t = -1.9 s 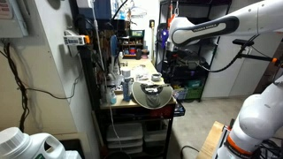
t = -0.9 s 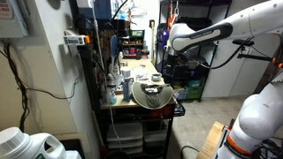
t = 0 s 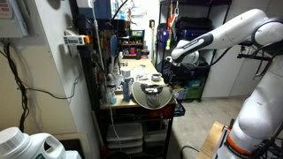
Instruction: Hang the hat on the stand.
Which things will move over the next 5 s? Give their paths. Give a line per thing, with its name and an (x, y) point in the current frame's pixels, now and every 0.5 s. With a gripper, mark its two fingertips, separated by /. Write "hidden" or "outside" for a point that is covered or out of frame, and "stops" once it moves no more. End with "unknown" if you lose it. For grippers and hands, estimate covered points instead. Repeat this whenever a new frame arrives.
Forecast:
gripper: (168, 80)/(170, 85) (166, 83)/(166, 86) (164, 84)/(164, 84) (163, 82)/(163, 82) (164, 76)/(164, 76) (166, 70)/(166, 70) (165, 70)/(165, 70) (167, 60)/(167, 60) (167, 46)/(168, 46) (166, 36)/(167, 36) (162, 37)/(162, 37)

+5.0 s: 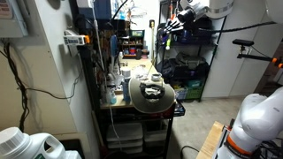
olive wide-brimmed hat with chin cord: (152, 95) (150, 97) (149, 100) (149, 100) (150, 99) (148, 101) (146, 103) (144, 105) (144, 105) (146, 106) (147, 106)
gripper: (162, 37)/(162, 37) (161, 36)/(161, 36) (156, 32)/(156, 32) (151, 34)/(151, 34) (145, 36)/(145, 36) (139, 37)/(139, 37) (134, 38)/(134, 38) (133, 39)/(133, 39) (132, 40)/(132, 40) (136, 41)/(136, 41) (137, 42)/(136, 42)

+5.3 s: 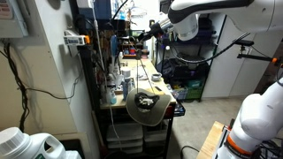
olive wide-brimmed hat with chin cord: (147, 106) (142, 109) (142, 108) (146, 107) (144, 107) (139, 107) (138, 107) stops
gripper: (134, 43)/(134, 43) (135, 44)/(135, 44) (137, 44)/(137, 44) (136, 44)/(136, 44) (134, 41)/(134, 41) (132, 41)/(132, 41) (128, 40)/(128, 40) (126, 39)/(126, 39) stops

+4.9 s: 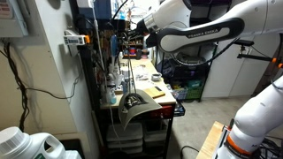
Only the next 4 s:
olive wide-brimmed hat with chin cord: (136, 106) (135, 106) (130, 107) (131, 108) (133, 111) stops
gripper: (126, 39)/(125, 39) (125, 38)/(125, 38) (123, 39)/(123, 39) (123, 41)/(123, 41) (126, 42)/(123, 42) (130, 40)/(122, 42) (137, 43)/(127, 46) (141, 48)/(130, 51) (158, 61)/(147, 65)

